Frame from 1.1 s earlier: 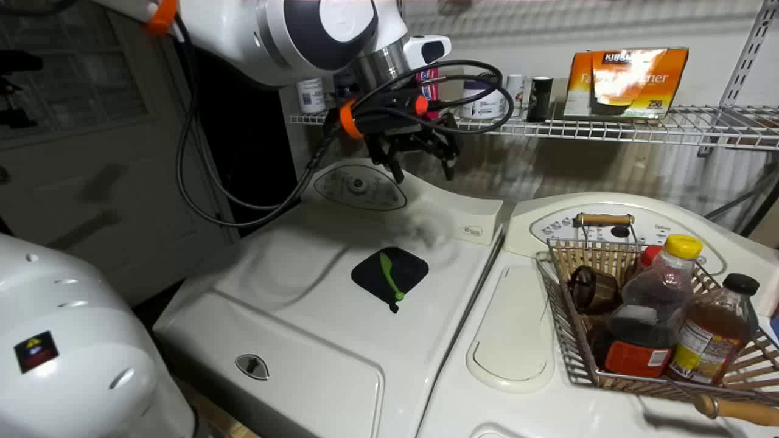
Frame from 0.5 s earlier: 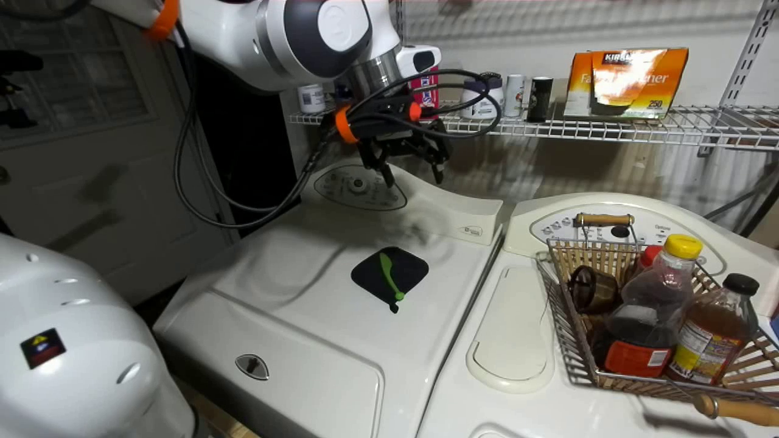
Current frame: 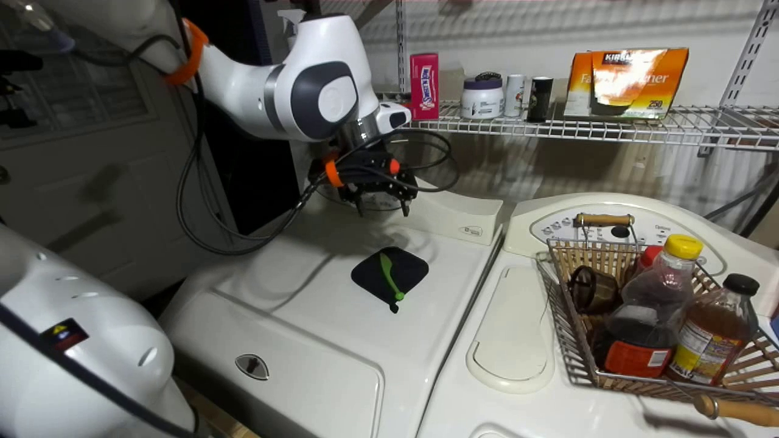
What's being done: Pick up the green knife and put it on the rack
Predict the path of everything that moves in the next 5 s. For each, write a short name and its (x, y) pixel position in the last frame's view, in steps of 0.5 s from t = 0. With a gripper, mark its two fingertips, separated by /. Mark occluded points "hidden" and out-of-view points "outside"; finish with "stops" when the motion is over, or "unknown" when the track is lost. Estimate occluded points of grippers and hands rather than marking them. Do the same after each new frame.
green knife: (391, 276) (391, 276) (391, 276) (391, 276) (391, 276) (391, 276) (391, 276) (394, 267) (394, 224) (382, 147) (376, 126)
gripper: (406, 214)/(367, 215) (399, 235)/(361, 240) (399, 257)/(362, 264) (397, 273)/(370, 278) (397, 274)/(379, 277) (399, 273)/(382, 277) (398, 275)/(385, 278) (394, 275)/(388, 276) (404, 220)/(399, 223) (383, 139)/(379, 143) (374, 121)/(371, 125)

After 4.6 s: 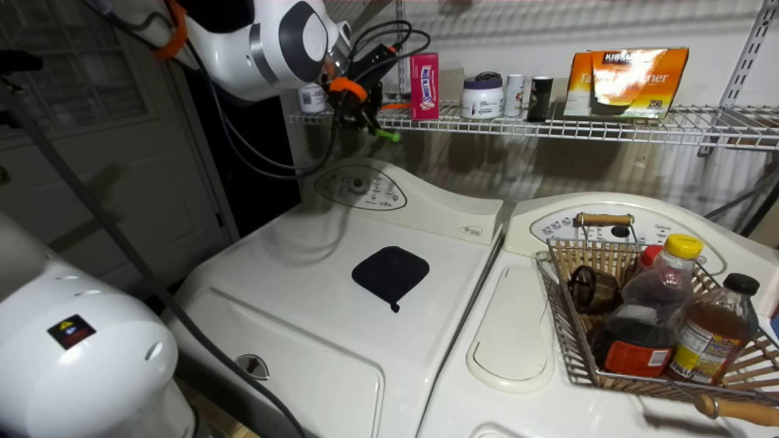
green knife: (380, 131) (376, 124) (371, 117) (379, 111) (386, 105) (390, 103) (389, 109) stops
gripper: (378, 128)/(375, 132) (375, 121)/(371, 125) (368, 112)/(365, 117) (365, 99)/(363, 104) (370, 102)/(369, 106) (384, 99)/(384, 104) (386, 105)/(385, 109) (385, 91)/(383, 112) (378, 78)/(373, 108) (359, 76)/(342, 101) (354, 91)/(324, 105)

